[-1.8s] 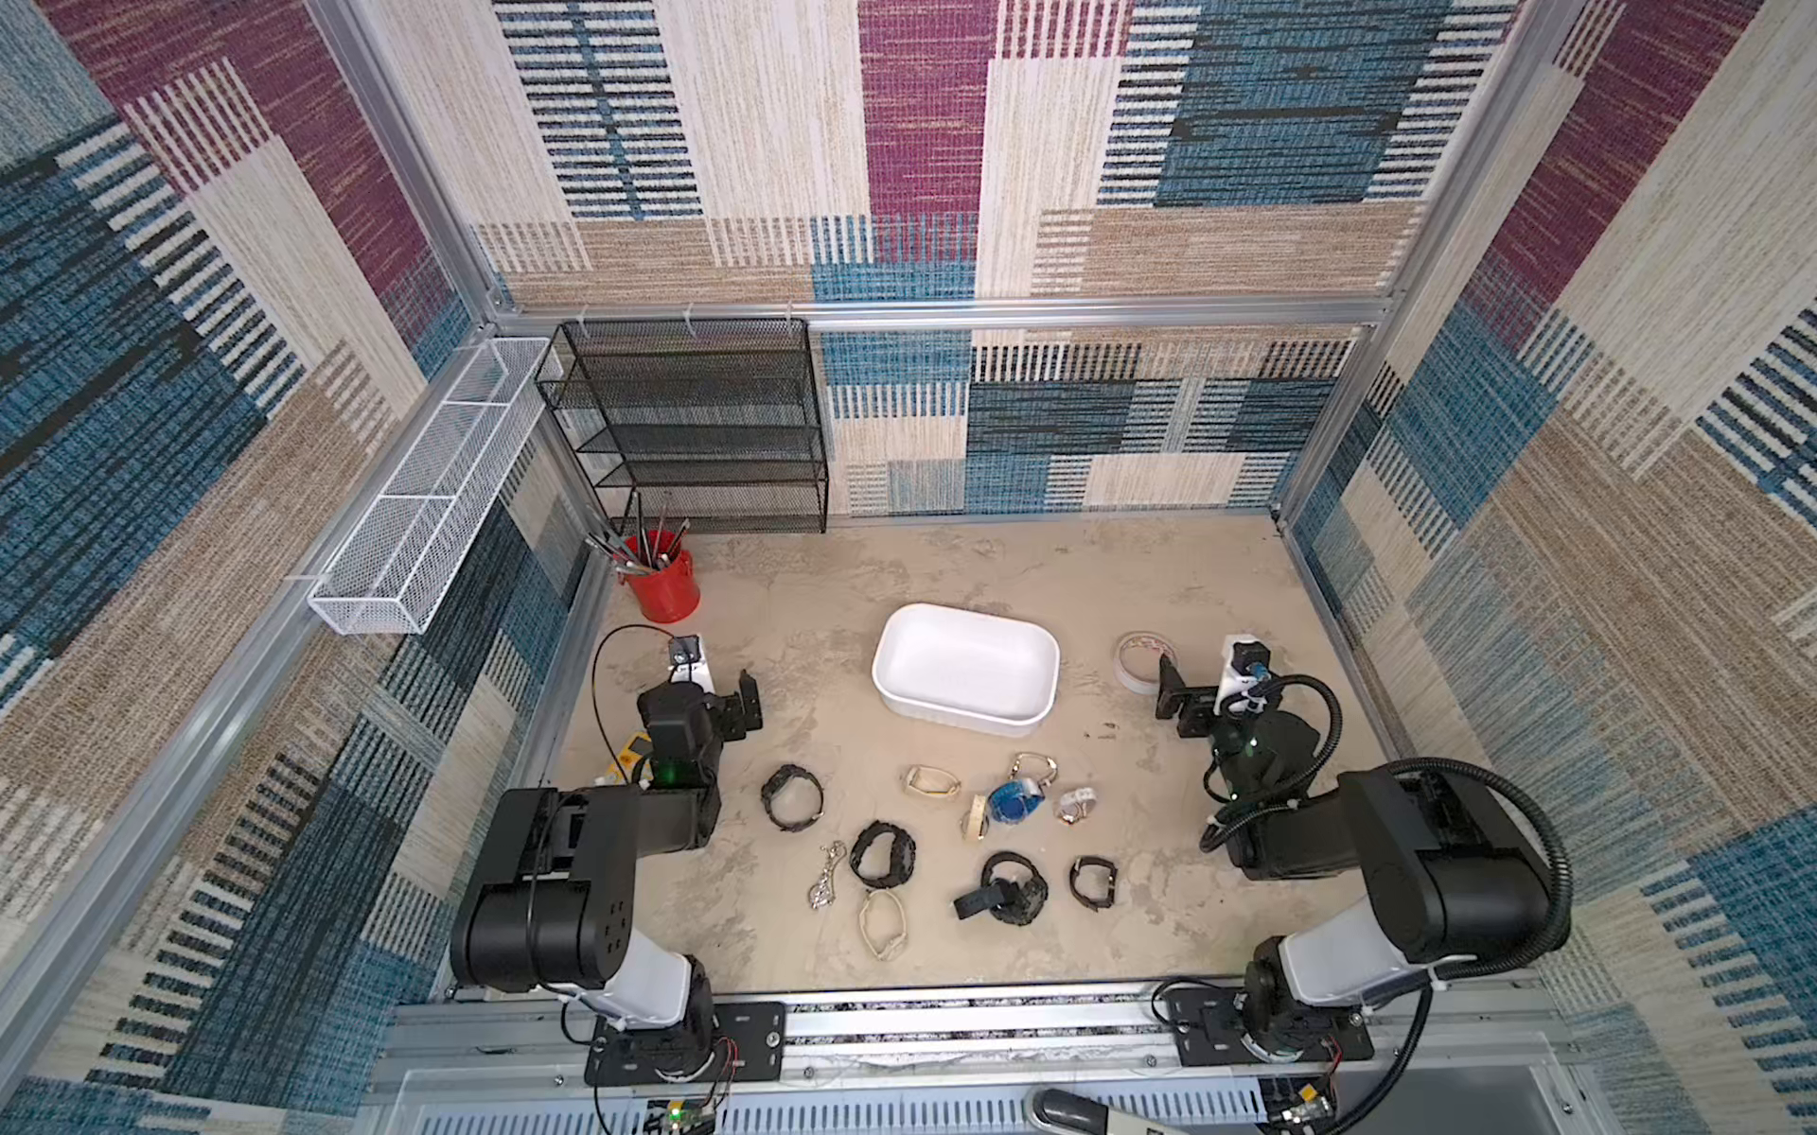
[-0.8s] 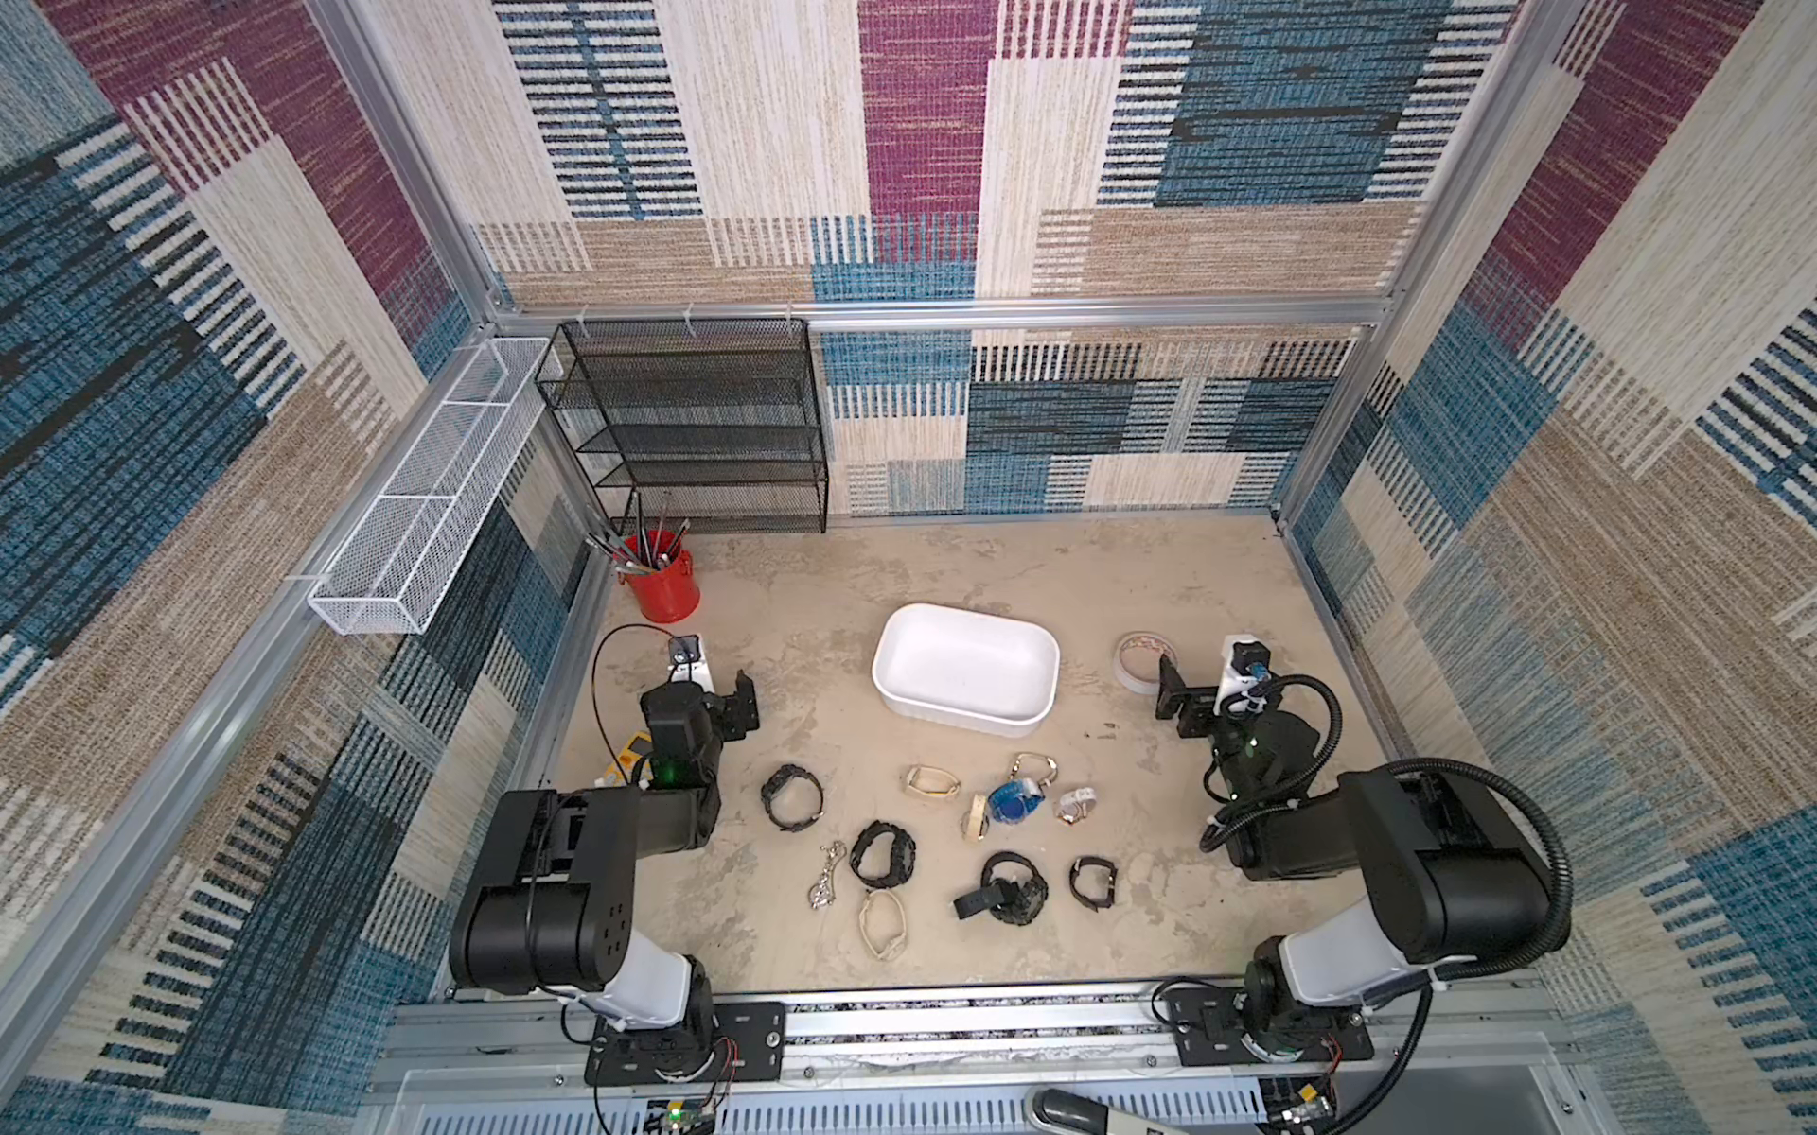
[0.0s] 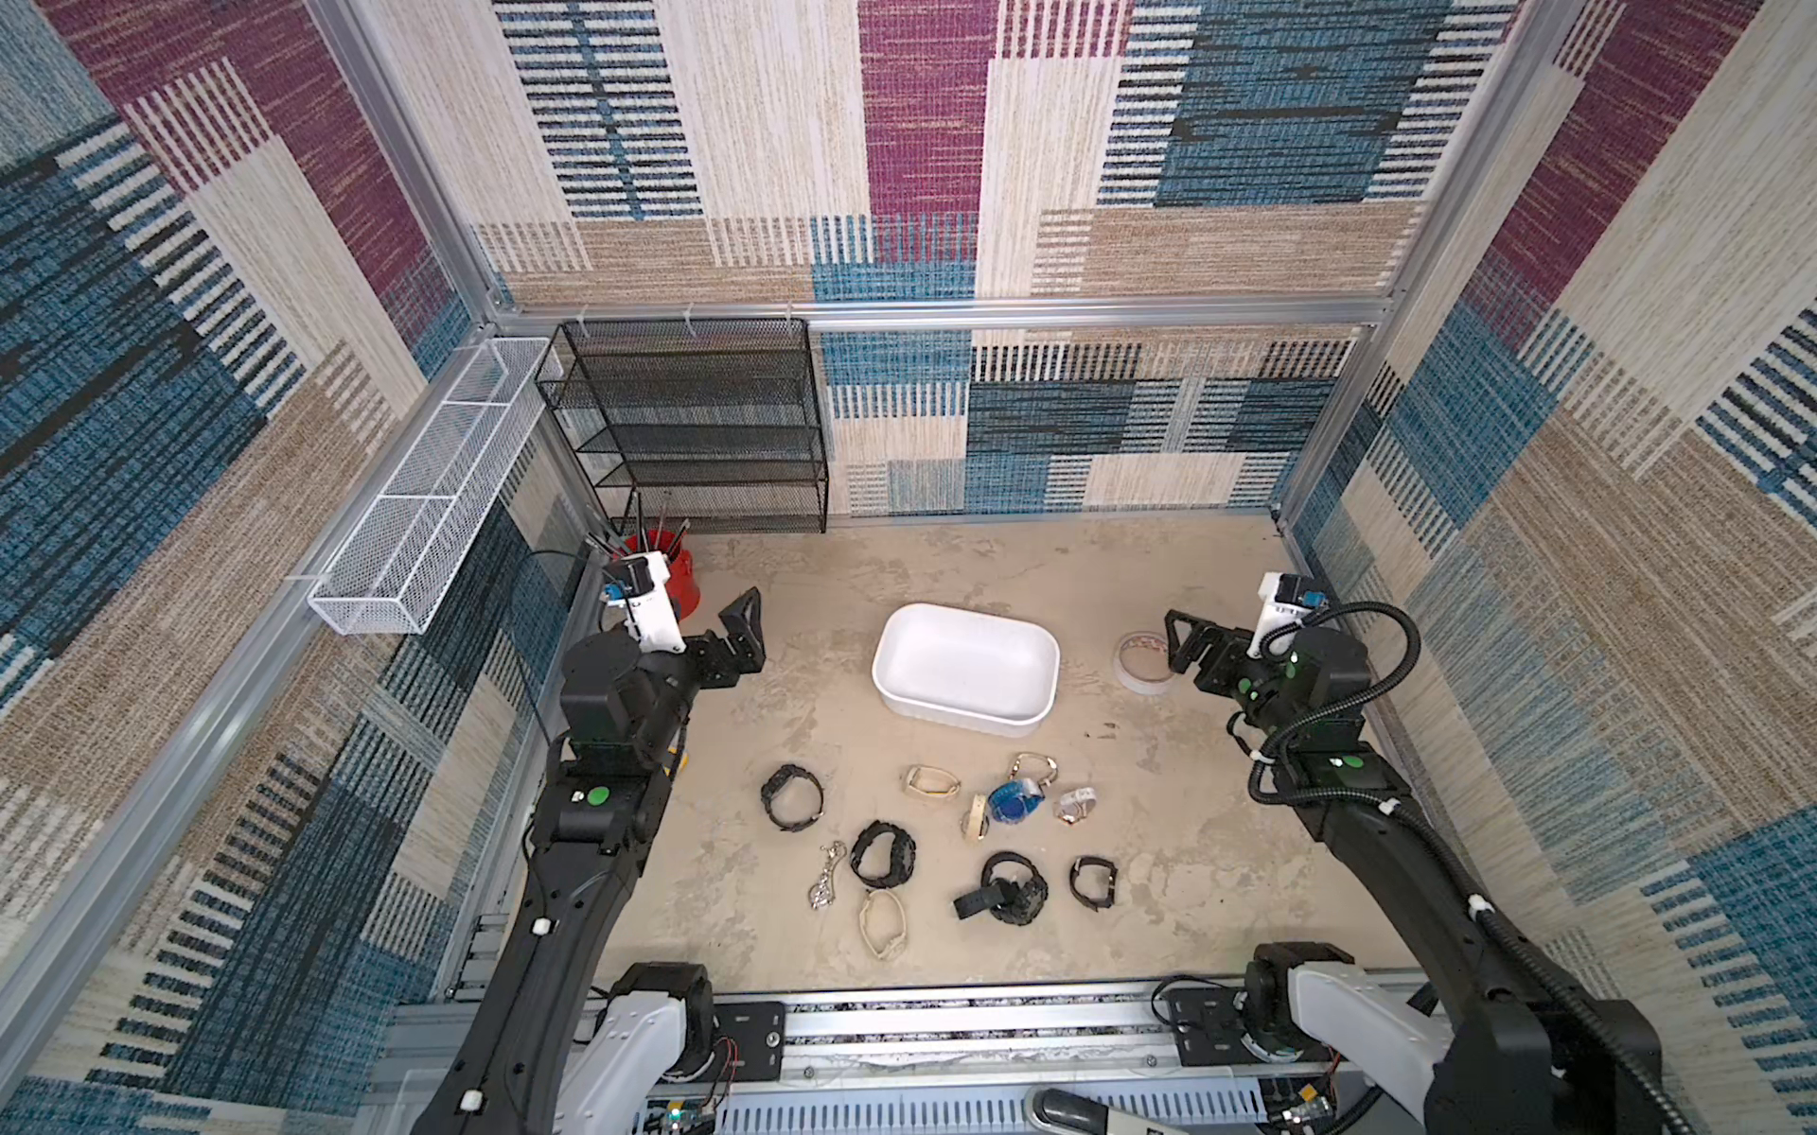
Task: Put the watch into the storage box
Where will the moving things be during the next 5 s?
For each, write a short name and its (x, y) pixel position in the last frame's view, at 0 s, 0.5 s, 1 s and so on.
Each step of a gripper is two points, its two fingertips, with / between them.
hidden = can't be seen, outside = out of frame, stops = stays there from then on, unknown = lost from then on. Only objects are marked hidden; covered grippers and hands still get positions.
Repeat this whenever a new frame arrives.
rose gold watch: (1076, 803) (1076, 803) (1076, 803) (1076, 803) (1079, 798) (1075, 752) (1047, 692) hidden hidden hidden (1022, 667)
robot's left gripper: (681, 603)/(757, 594) (842, 630)/(907, 649) (872, 666)/(934, 693) (887, 682)/(947, 711) stops
robot's right gripper: (1170, 614)/(1232, 631) (1116, 707)/(1165, 722) (1071, 767)/(1119, 775) (1067, 784)/(1102, 787) (1078, 781)/(1088, 782) (1082, 728)/(1089, 729) (1044, 670)/(1050, 670) (1007, 639)/(1013, 639) (1012, 638)/(1019, 637) (1017, 642)/(1023, 641) (1008, 643)/(1034, 642)

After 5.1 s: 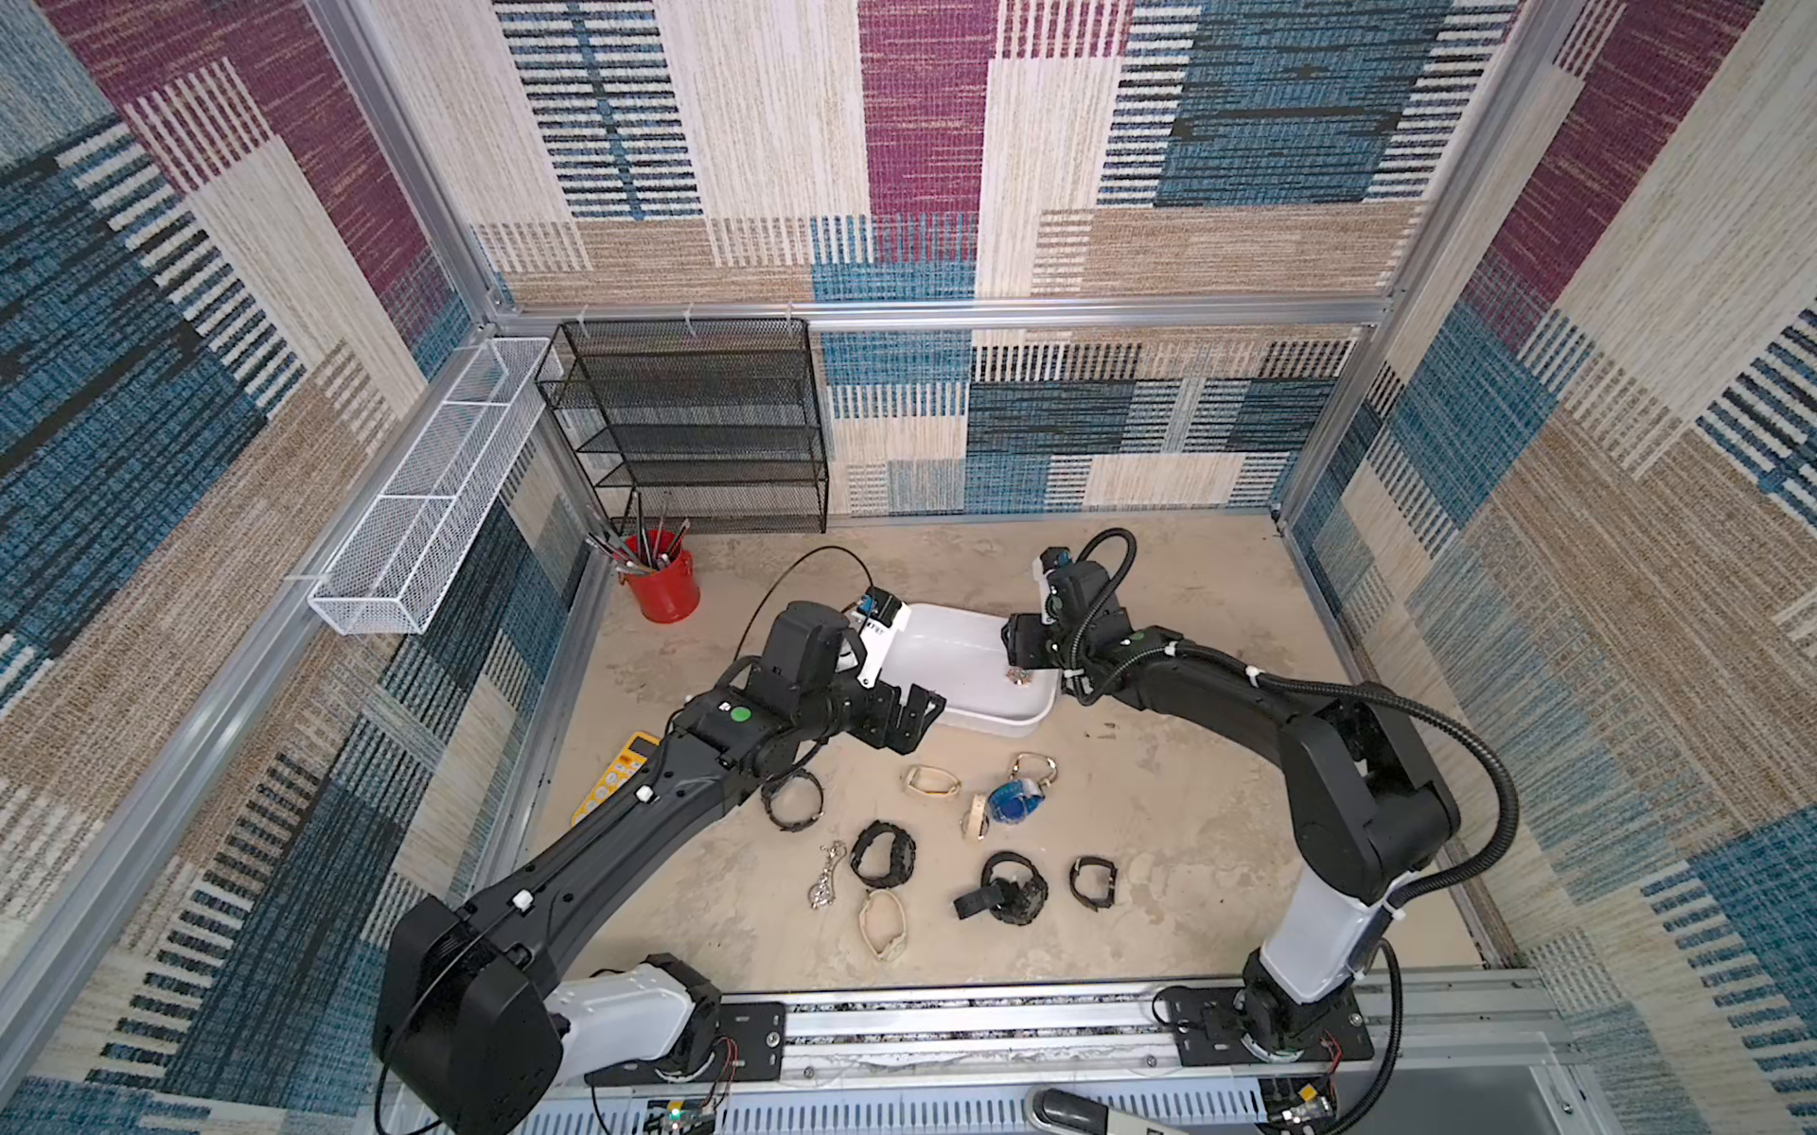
robot's left gripper: (882, 674)/(943, 705) (879, 674)/(941, 704) (853, 676)/(916, 698) (788, 780)/(846, 781) (788, 804)/(835, 802) (797, 801)/(834, 799) (800, 802)/(822, 801) (819, 779)/(822, 779) (849, 709)/(852, 709) (899, 676)/(902, 676) (938, 639)/(941, 640)
robot's right gripper: (1004, 632)/(1042, 632) (1025, 661)/(1087, 653) (1025, 668)/(1083, 652) (989, 681)/(1043, 660) (979, 693)/(1031, 667) (964, 740)/(1001, 699) (964, 744)/(1000, 700) (965, 744)/(1003, 701) (965, 732)/(1009, 696) (977, 715)/(1026, 689) (998, 713)/(1052, 693)

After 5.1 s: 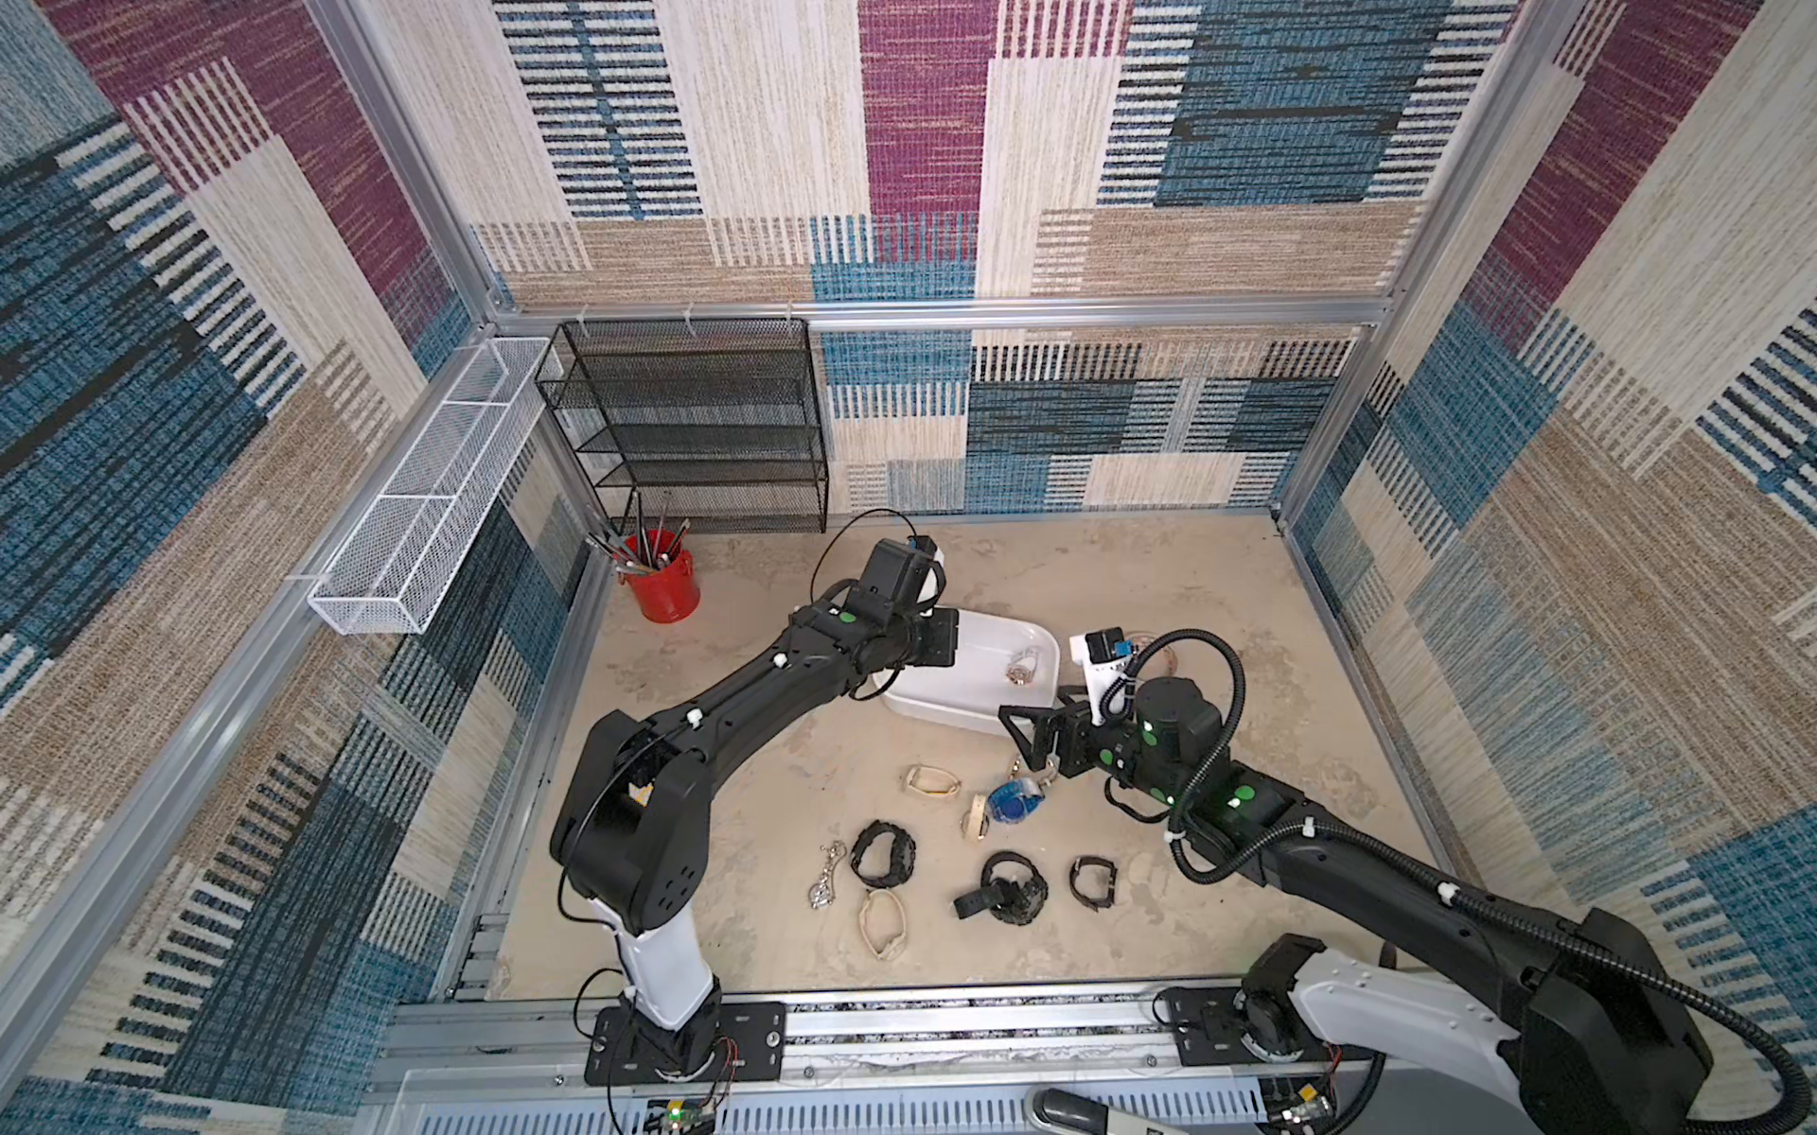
robot's left gripper: (946, 636)/(949, 636) (969, 642)/(972, 642) (960, 655)/(963, 656) (950, 652)/(971, 655) (929, 634)/(987, 642) (897, 659)/(963, 684) (894, 686)/(954, 720) stops
robot's right gripper: (1001, 712)/(1055, 693) (1013, 713)/(1070, 697) (1017, 713)/(1074, 698) (1019, 711)/(1077, 696) (1025, 695)/(1085, 684) (1030, 693)/(1095, 688) (1046, 777)/(1101, 780) (1047, 845)/(1092, 847) (1056, 869)/(1092, 871) (1064, 870)/(1077, 871) (1060, 837)/(1063, 837)

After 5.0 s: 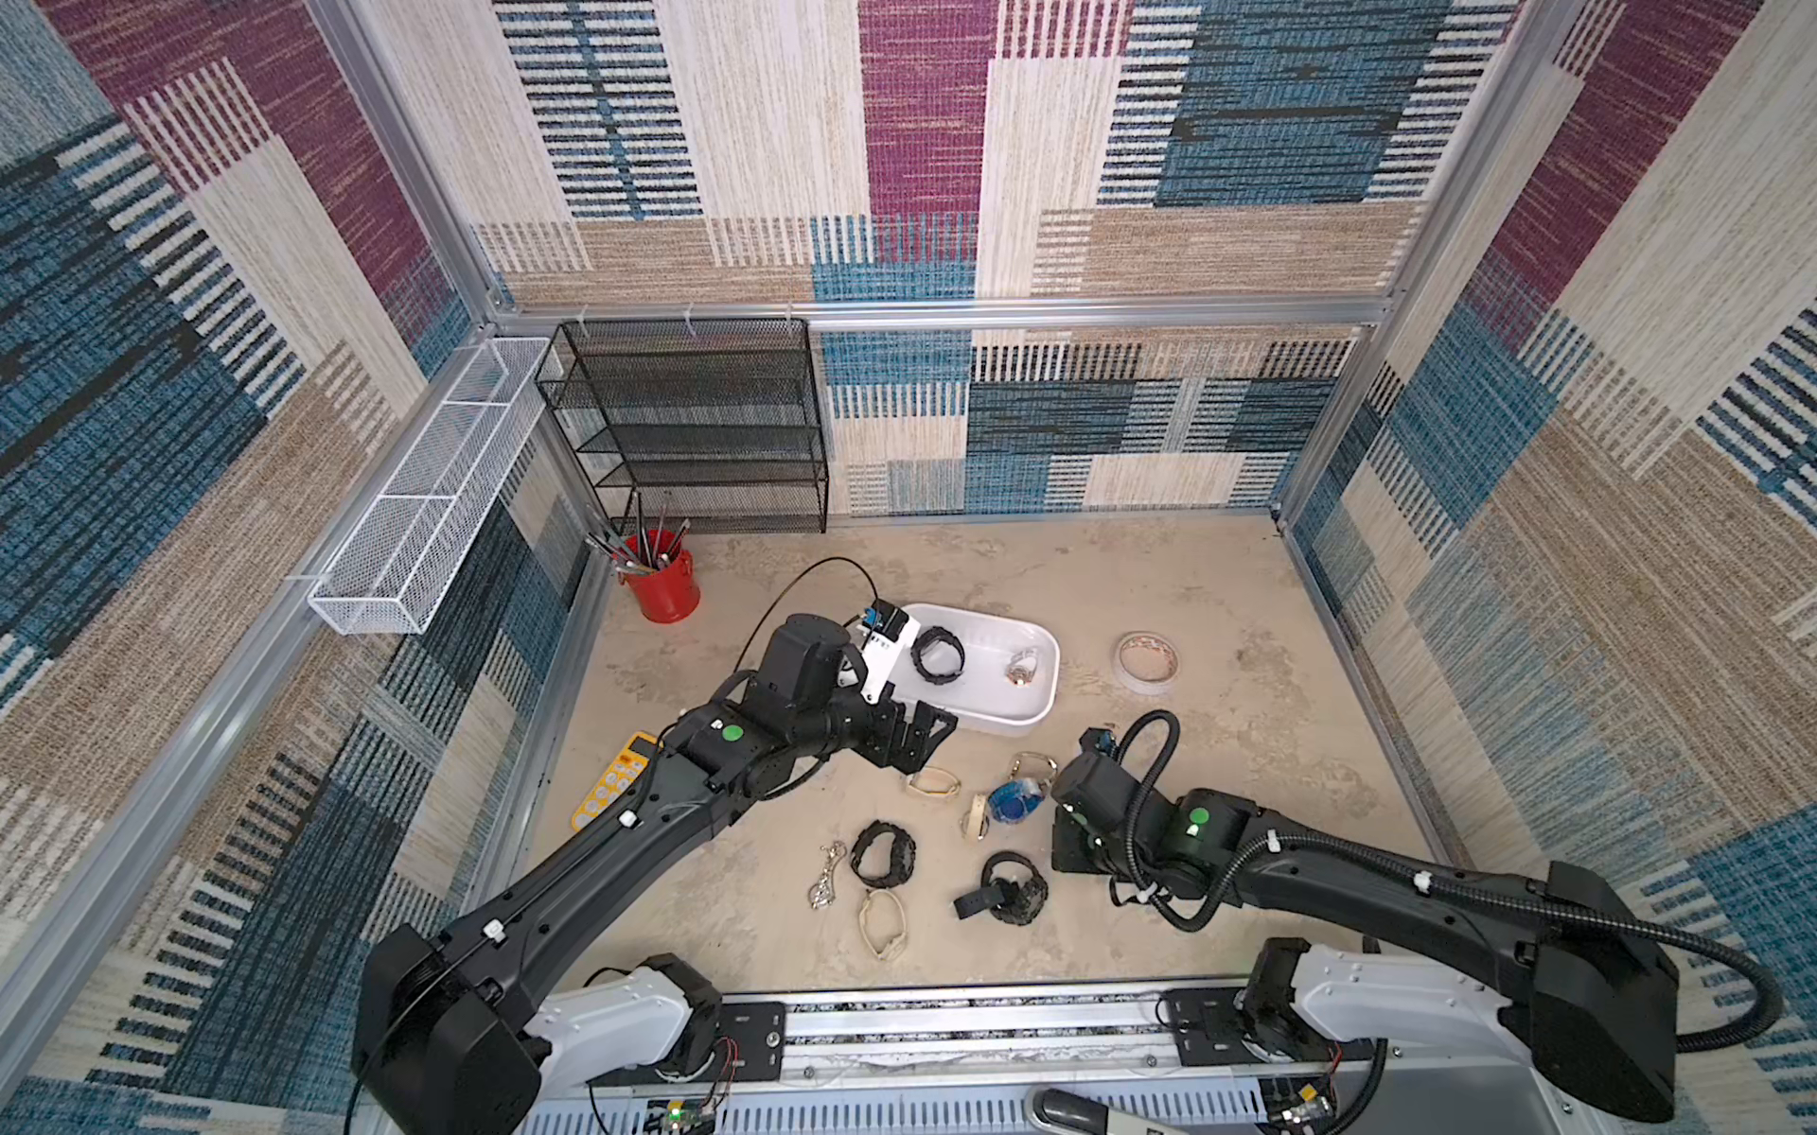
robot's left gripper: (895, 690)/(954, 723) (894, 692)/(954, 724) (891, 690)/(952, 722) (892, 690)/(952, 722) (890, 689)/(951, 720) (885, 691)/(946, 721) (883, 692)/(945, 721) (837, 712)/(899, 730) (773, 827)/(826, 822) (777, 850)/(826, 844) (800, 851)/(839, 849)
robot's right gripper: (1060, 837)/(1063, 837) (1039, 739)/(1042, 739) (999, 681)/(1002, 680) (988, 690)/(990, 689) (985, 698)/(990, 697) (969, 669)/(1012, 661) (1002, 708)/(1063, 688) stops

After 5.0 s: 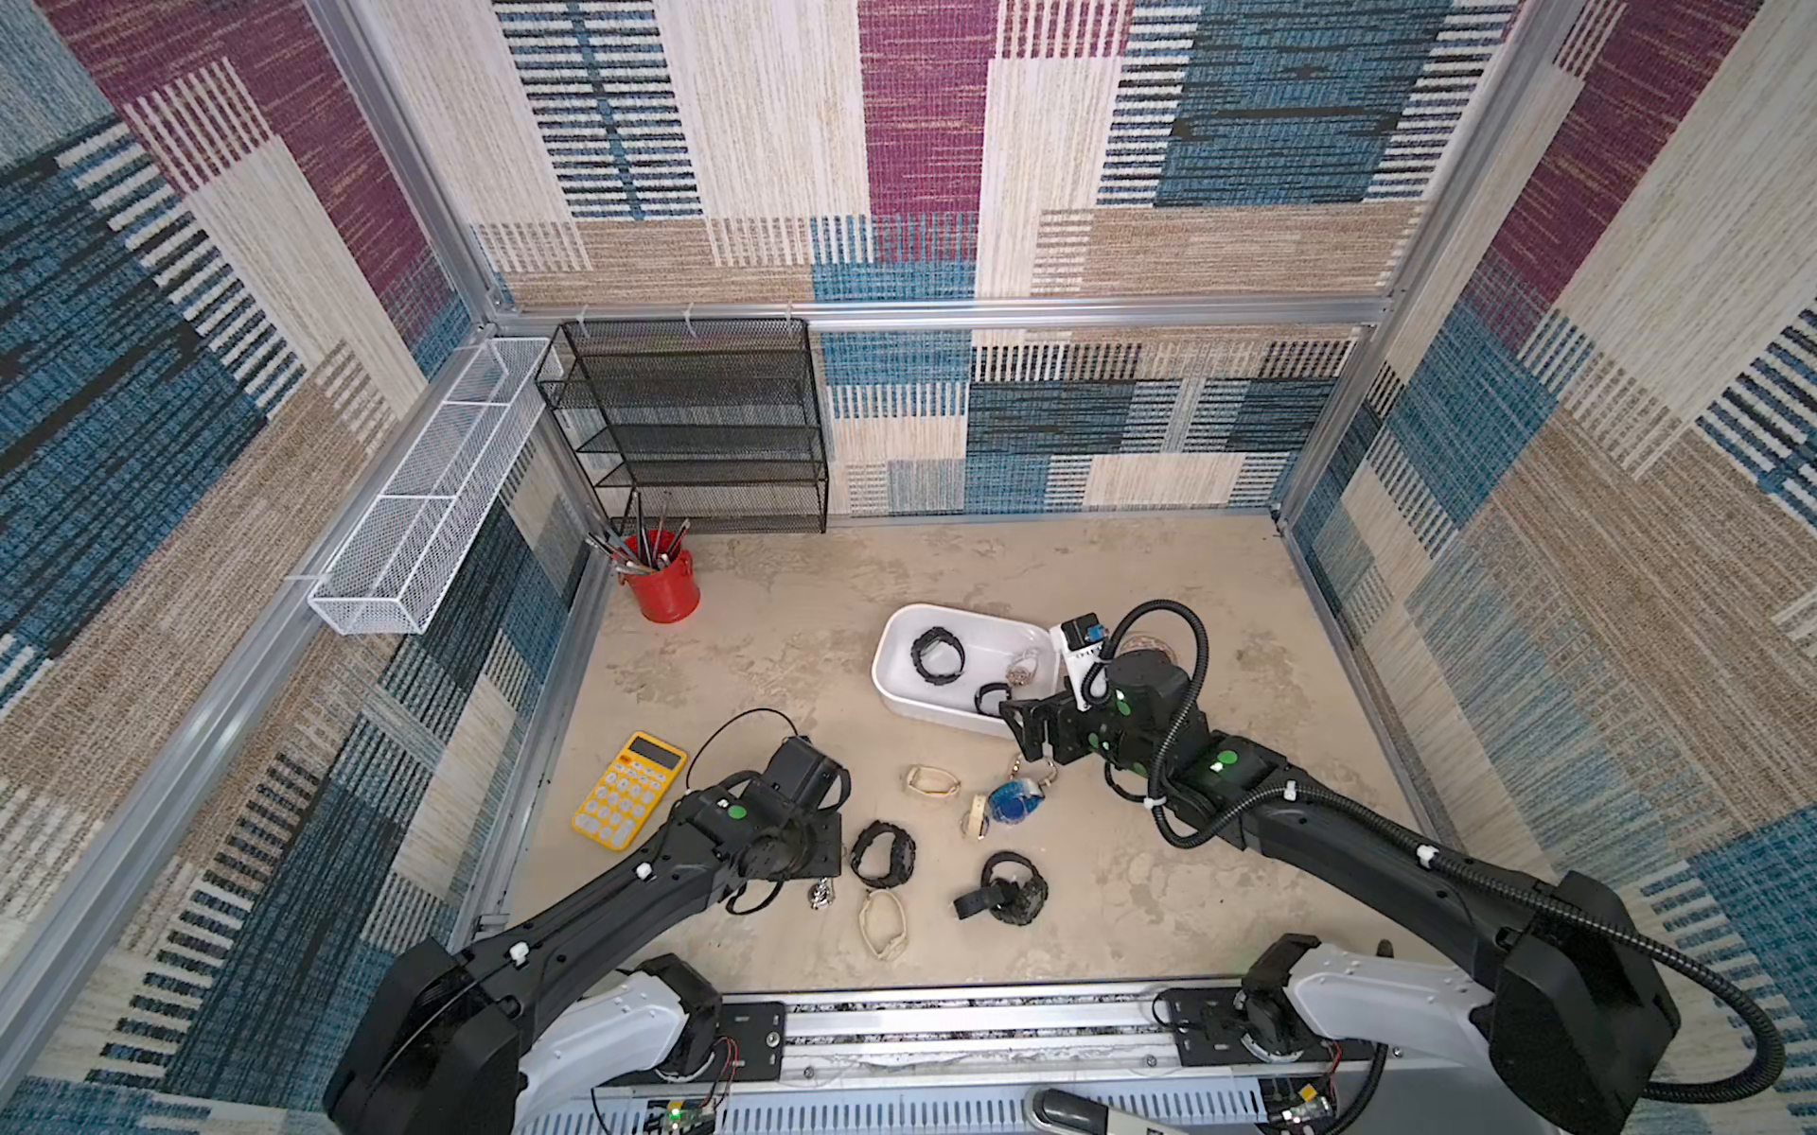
silver chain watch: (826, 877) (826, 877) (849, 863) (860, 824) (875, 769) hidden hidden hidden (1002, 670) stops
robot's left gripper: (800, 851)/(839, 849) (814, 855)/(843, 856) (835, 847)/(839, 847) (846, 806)/(849, 807) (862, 743)/(865, 744) (902, 686)/(906, 687) (946, 653)/(949, 653) (979, 644)/(982, 645) (993, 651)/(996, 652) (975, 640)/(1014, 648) (943, 644)/(1008, 659)
robot's right gripper: (1001, 707)/(1063, 683) (1003, 705)/(1066, 682) (1003, 705)/(1066, 681) (1002, 709)/(1063, 685) (974, 744)/(1024, 709) (975, 745)/(1028, 713) (993, 726)/(1052, 710) (1004, 727)/(1064, 715) (1010, 723)/(1072, 713) stops

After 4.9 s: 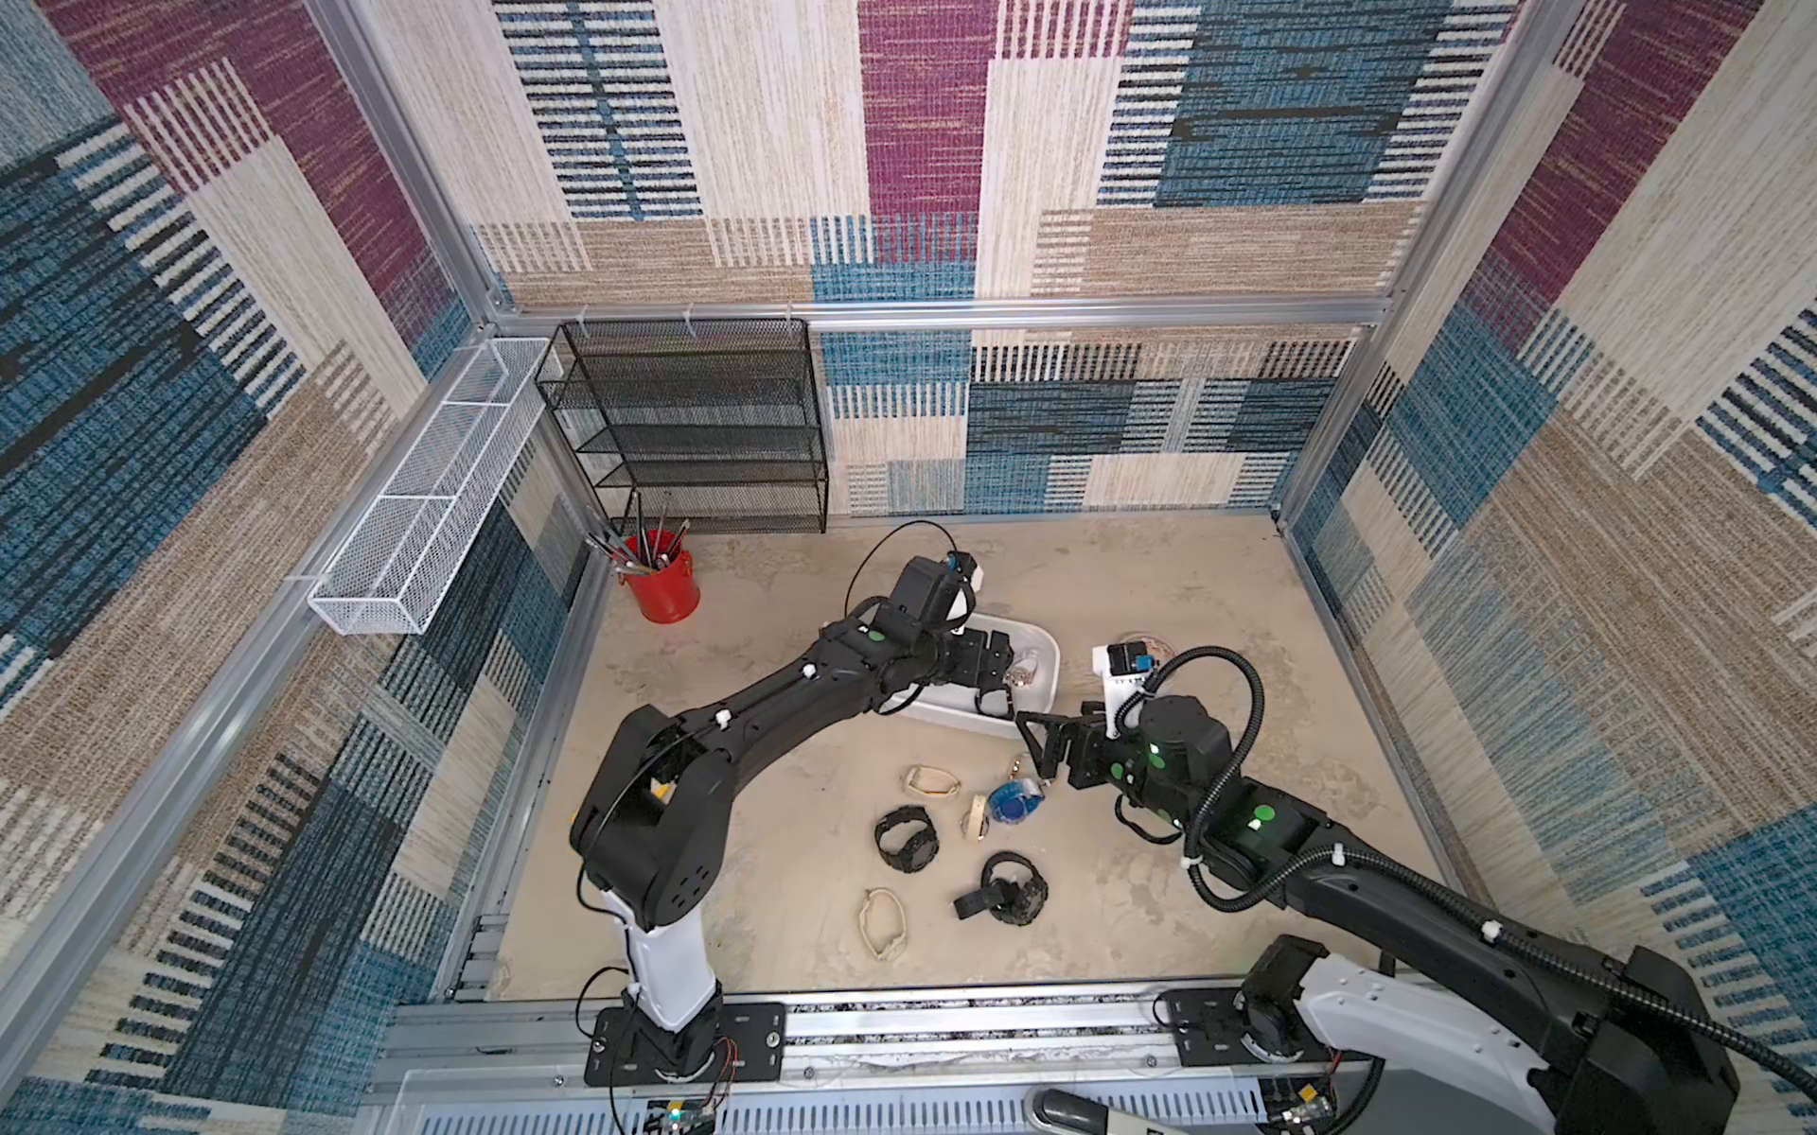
black strap watch: (985, 899) (985, 899) (985, 899) (985, 899) (986, 899) (989, 897) (992, 895) (994, 885) (992, 836) (988, 769) (986, 701)
robot's left gripper: (952, 644)/(1013, 657) (903, 668)/(969, 696) (874, 712)/(935, 757) (856, 703)/(921, 747) stops
robot's right gripper: (1019, 717)/(1081, 707) (1012, 729)/(1074, 713) (984, 798)/(1032, 772) (972, 877)/(1017, 847) (960, 901)/(1008, 872) (962, 907)/(1003, 883) (973, 900)/(996, 887) (973, 866)/(985, 859) (973, 833)/(984, 827) (970, 750)/(982, 745) (972, 678)/(984, 675)

